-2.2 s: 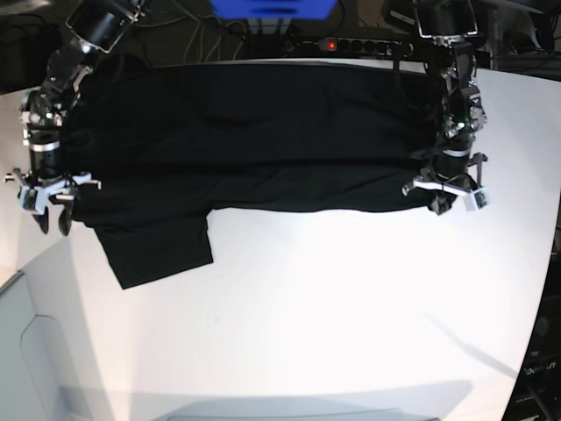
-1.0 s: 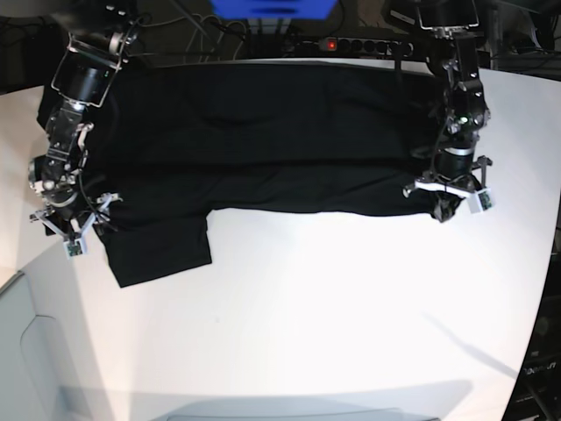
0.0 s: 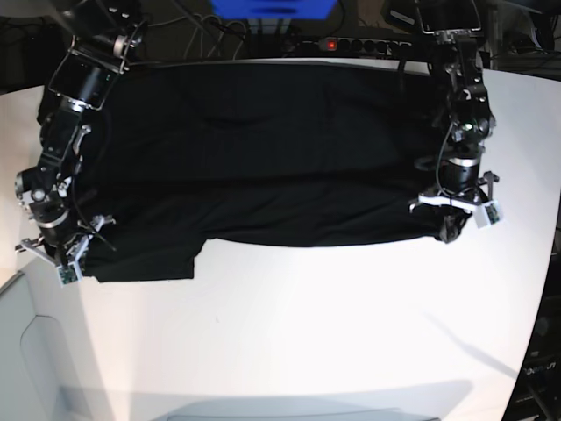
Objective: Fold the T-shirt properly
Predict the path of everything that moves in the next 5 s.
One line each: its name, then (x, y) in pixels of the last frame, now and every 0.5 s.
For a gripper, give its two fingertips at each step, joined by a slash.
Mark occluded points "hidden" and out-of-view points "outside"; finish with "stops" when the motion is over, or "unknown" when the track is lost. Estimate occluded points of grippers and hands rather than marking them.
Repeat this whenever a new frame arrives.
black T-shirt: (248, 160) (250, 165) (250, 170) (250, 169) (253, 159) (254, 149) (254, 140) stops
robot's left gripper: (449, 239)/(447, 240) (471, 249)/(470, 250) (472, 249)/(471, 250) (471, 249)/(469, 250) (465, 224)/(463, 225) (456, 192)/(455, 193) (458, 188)/(457, 189) (450, 168)/(449, 168) (453, 164)/(443, 168) stops
robot's right gripper: (83, 267)/(82, 267) (92, 284)/(90, 284) (82, 303)/(80, 303) (83, 305)/(82, 305) (76, 246)/(75, 246) (80, 210)/(79, 210) (73, 194)/(72, 194) (82, 180)/(81, 180) (71, 186)/(53, 187) (99, 245)/(78, 249) (103, 224)/(84, 229)

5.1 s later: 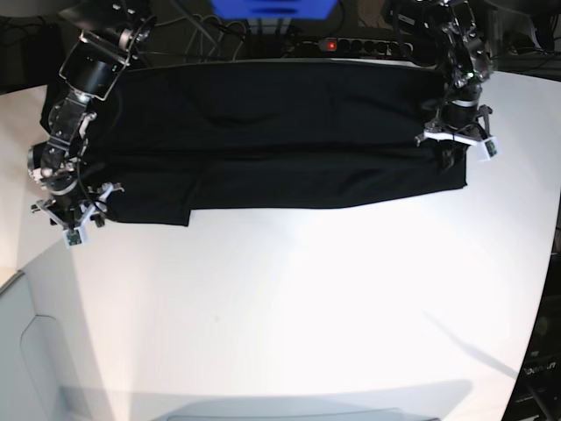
black T-shirt: (252, 138) (253, 137) (254, 136) (254, 135) (252, 134) (246, 132) (246, 133) (247, 134) (247, 134) (258, 137) (279, 145)
robot's left gripper: (452, 163)/(443, 167) (453, 165)/(443, 169) (453, 165)/(443, 169) (453, 165)/(443, 169) (459, 175)/(449, 179) (470, 177)/(460, 181) (464, 162)/(446, 170) (473, 149)/(438, 163) (449, 149)/(417, 161) (451, 152)/(447, 154) (476, 168)/(473, 170)
robot's right gripper: (104, 222)/(85, 227) (81, 236)/(80, 236) (70, 187)/(69, 188) (59, 157)/(58, 157) (77, 139)/(76, 139) (56, 129)/(55, 129) (74, 124)/(57, 126) (92, 140)/(67, 143) (102, 140)/(78, 142) (102, 141)/(79, 143) (121, 148)/(98, 149)

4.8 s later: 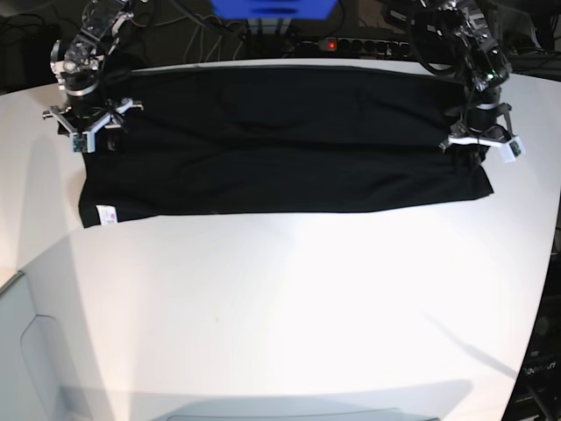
black T-shirt: (275, 142) (267, 147) (248, 151) (231, 152) (225, 152) (224, 152) (222, 152) stops
robot's left gripper: (474, 165)/(471, 167) (482, 197)/(479, 198) (374, 194)/(369, 193) (303, 191)/(297, 191) (259, 191)/(253, 190) (243, 186)/(237, 184) (250, 188)/(229, 183) (282, 205)/(236, 193) (359, 178)/(333, 175) (238, 154)/(220, 140) (305, 199)/(284, 189)
robot's right gripper: (118, 146)/(95, 148) (122, 148)/(99, 149) (123, 148)/(100, 149) (123, 149)/(100, 150) (123, 149)/(100, 150) (124, 149)/(101, 150) (124, 149)/(101, 150) (123, 149)/(100, 150) (123, 149)/(100, 151) (123, 151)/(100, 152) (98, 166)/(73, 167)

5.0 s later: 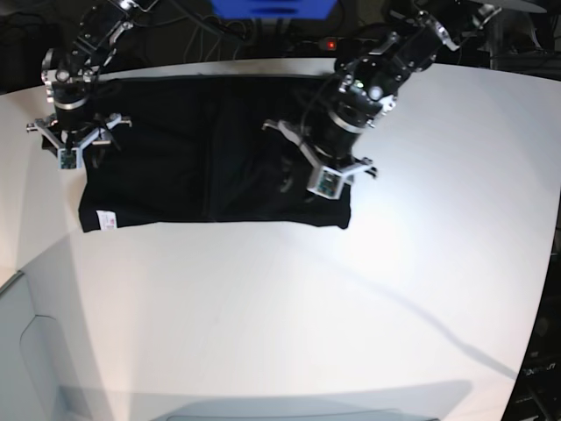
black T-shirt: (218, 150) (220, 151) (223, 154) (220, 156) (210, 156) (207, 156) (208, 156) (207, 156) (205, 157) (202, 159) (190, 160)
robot's left gripper: (305, 199)/(284, 189) (400, 196)/(379, 193) (419, 196)/(398, 195) (425, 191)/(405, 190) (432, 189)/(412, 188) (432, 188)/(412, 187) (432, 187)/(412, 187) (432, 187)/(412, 187) (431, 181)/(411, 181) (431, 181)/(411, 181) (403, 163)/(384, 164)
robot's right gripper: (98, 166)/(73, 167) (106, 172)/(83, 171) (115, 175)/(92, 173) (111, 178)/(109, 178) (91, 178)/(88, 178) (103, 190)/(100, 190) (99, 184)/(94, 184) (95, 192)/(67, 191) (101, 187)/(75, 185) (91, 186)/(88, 186) (74, 195)/(70, 194)

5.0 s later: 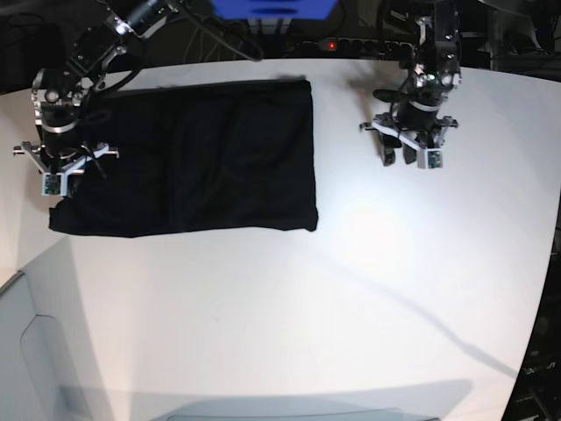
black T-shirt: (190, 160) (208, 159) (250, 161) (276, 160) (285, 155) stops
robot's left gripper: (403, 163)/(384, 164) (372, 171)/(354, 170) (373, 171)/(354, 170) (371, 170)/(352, 168) (387, 166)/(369, 166) (397, 166)/(378, 167) (425, 173)/(405, 174) (355, 174)/(305, 162) (328, 183)/(278, 166) (313, 177)/(297, 172) (311, 178)/(309, 178)
robot's right gripper: (74, 195)/(70, 194) (150, 187)/(145, 188) (253, 204)/(249, 207) (331, 169)/(329, 173) (342, 156)/(340, 160) (353, 148)/(339, 183) (288, 186)/(263, 217) (230, 203)/(201, 228) stops

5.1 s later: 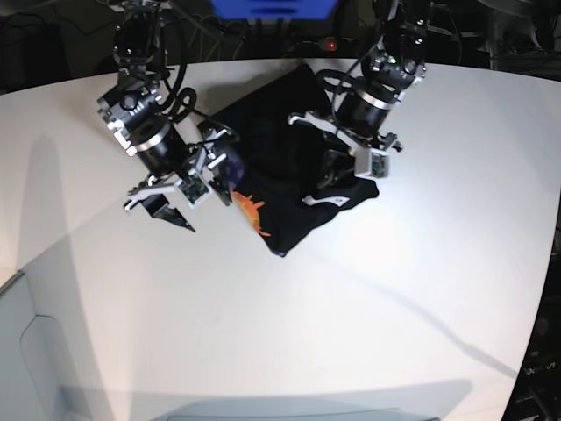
black T-shirt: (288, 156) (310, 162) (319, 163) stops
robot's left gripper: (320, 183)/(319, 182) (414, 192)/(412, 192) (423, 184)/(420, 185) (409, 135)/(388, 141) (342, 135)/(319, 133) (319, 120)/(310, 118) (320, 101)/(310, 98) (300, 89)/(299, 89) (320, 104)/(293, 88) (365, 130)/(339, 121) (335, 121)/(310, 112)
robot's right gripper: (227, 202)/(198, 226) (229, 202)/(200, 226) (230, 196)/(201, 220) (243, 194)/(214, 218) stops

